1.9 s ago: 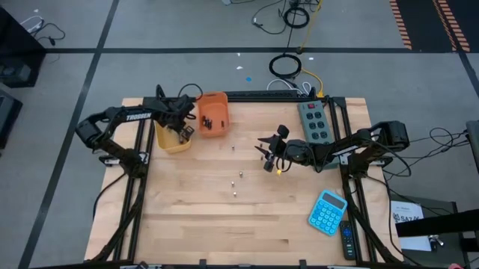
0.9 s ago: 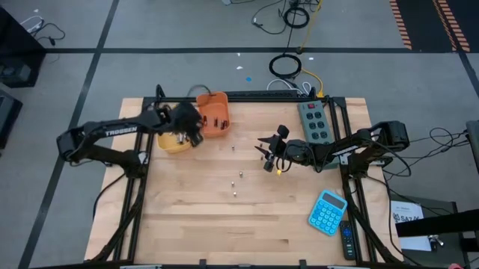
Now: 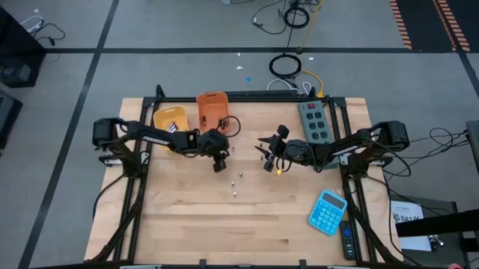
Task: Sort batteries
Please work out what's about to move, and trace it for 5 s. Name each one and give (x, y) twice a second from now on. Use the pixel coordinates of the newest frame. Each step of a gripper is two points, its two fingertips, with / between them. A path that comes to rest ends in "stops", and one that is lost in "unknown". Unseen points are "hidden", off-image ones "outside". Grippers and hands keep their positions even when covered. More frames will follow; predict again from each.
silver battery: (233, 148) (233, 148) (233, 148) hidden hidden hidden hidden hidden hidden (167, 124) (167, 124)
robot's left gripper: (227, 149)/(229, 155) (231, 145)/(233, 151) (234, 145)/(236, 149) (232, 143)/(233, 144) (187, 126)/(188, 127) (180, 124)/(181, 125) (177, 121)/(178, 122) (177, 120)/(181, 124) (205, 124)/(208, 130) (225, 163)/(224, 170) (229, 173)/(227, 180)

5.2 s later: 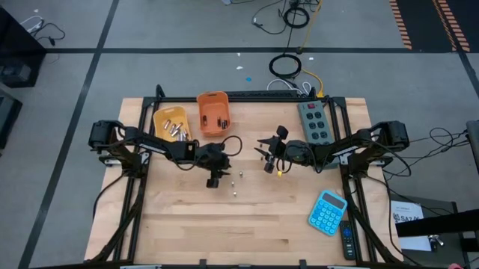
robot's left gripper: (231, 168)/(229, 174) (236, 168)/(234, 174) (239, 168)/(237, 175) (241, 168)/(239, 175) (244, 169)/(242, 176) (245, 170)/(243, 177) (245, 171)/(243, 177) (245, 171)/(243, 178) (244, 174)/(243, 176) (239, 158)/(238, 161) (206, 115)/(207, 117)

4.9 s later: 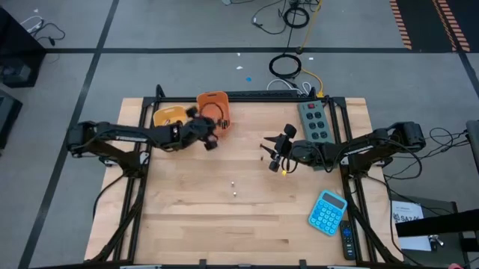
robot's left gripper: (214, 120)/(216, 123) (190, 117)/(192, 119) (176, 115)/(177, 117) (176, 119)/(178, 121) (176, 120)/(178, 122) (177, 118)/(180, 121) (191, 117)/(193, 121) (214, 136)/(214, 141) (222, 167)/(221, 173) (227, 177)/(226, 183) (230, 180)/(229, 185)

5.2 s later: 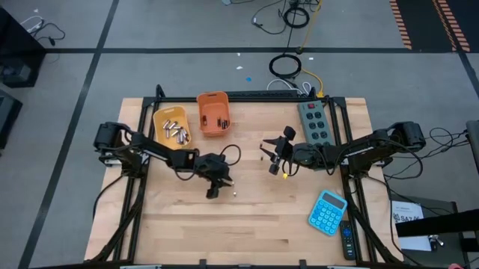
robot's left gripper: (231, 181)/(230, 186) (233, 181)/(232, 186) (235, 180)/(234, 185) (235, 181)/(234, 185) (234, 182)/(234, 183) (219, 151)/(219, 152) (183, 117)/(184, 118) (176, 116)/(177, 117) (175, 113)/(178, 116) (200, 124)/(202, 129) (225, 171)/(224, 176)

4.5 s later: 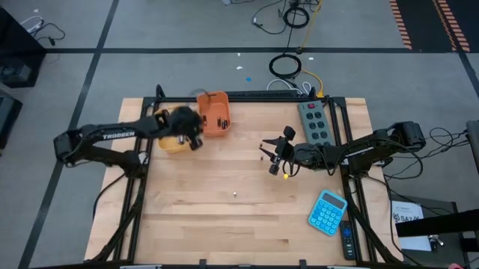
robot's left gripper: (200, 124)/(202, 129) (225, 171)/(224, 176) (233, 184)/(229, 194) (239, 188)/(235, 198) (238, 195)/(238, 197) (209, 134)/(210, 135) (174, 120)/(177, 122) (176, 119)/(179, 123) (191, 102)/(196, 107) (207, 128)/(210, 134) (209, 128)/(212, 134)
robot's right gripper: (260, 147)/(262, 141) (260, 147)/(262, 141) (259, 149)/(262, 143) (259, 149)/(262, 143) (259, 149)/(262, 143) (259, 149)/(262, 143) (259, 151)/(261, 144) (259, 151)/(261, 144) (259, 147)/(262, 140) (258, 154)/(262, 147) (258, 156)/(261, 151)

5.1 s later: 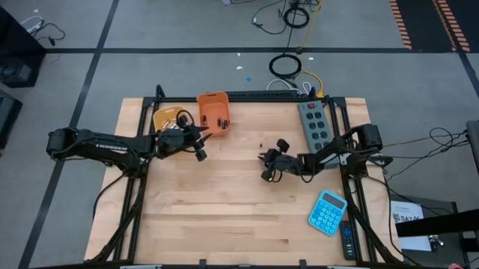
black battery: (260, 156) (241, 154) hidden hidden hidden hidden hidden (222, 123) stops
robot's left gripper: (209, 128)/(212, 134) (209, 128)/(212, 134) (195, 100)/(200, 105) (190, 101)/(194, 104) (186, 101)/(189, 104) (186, 106)/(189, 109) (189, 115)/(192, 118) (193, 120)/(195, 124) (194, 117)/(196, 120) stops
robot's right gripper: (258, 156)/(259, 154) (239, 154)/(239, 153) (212, 119)/(212, 119) (212, 111)/(212, 111) (215, 121)/(217, 118) (216, 122)/(218, 114) (225, 139)/(226, 132) (245, 141)/(248, 134) (257, 144)/(260, 137) (257, 143)/(260, 138) (258, 146)/(260, 143)

